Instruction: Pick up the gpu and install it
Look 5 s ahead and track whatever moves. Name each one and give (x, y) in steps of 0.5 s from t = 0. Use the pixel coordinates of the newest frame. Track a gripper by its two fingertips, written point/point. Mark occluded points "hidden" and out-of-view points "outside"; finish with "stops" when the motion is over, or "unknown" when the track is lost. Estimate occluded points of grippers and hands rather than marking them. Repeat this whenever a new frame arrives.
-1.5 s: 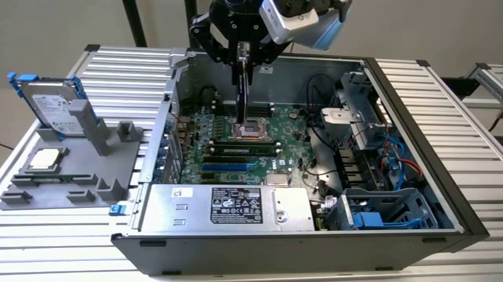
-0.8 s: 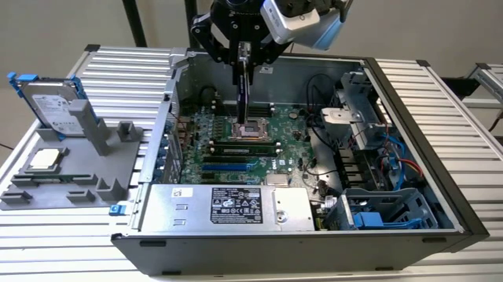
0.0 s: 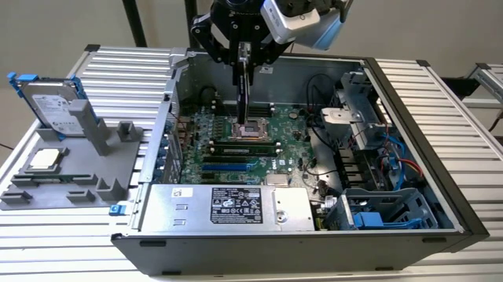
graphics card: (244, 81) (244, 81) (244, 81) (244, 81) (246, 81) (251, 82) (256, 82) (258, 82) (260, 82) stops
gripper: (245, 82)/(245, 82) (245, 82)/(245, 82) (245, 82)/(245, 82) (245, 82)/(245, 82) (246, 82)/(246, 82) (251, 83)/(251, 83) (256, 83)/(256, 83) (258, 83)/(258, 83) (258, 83)/(258, 83) (259, 83)/(259, 83) (262, 83)/(262, 83)

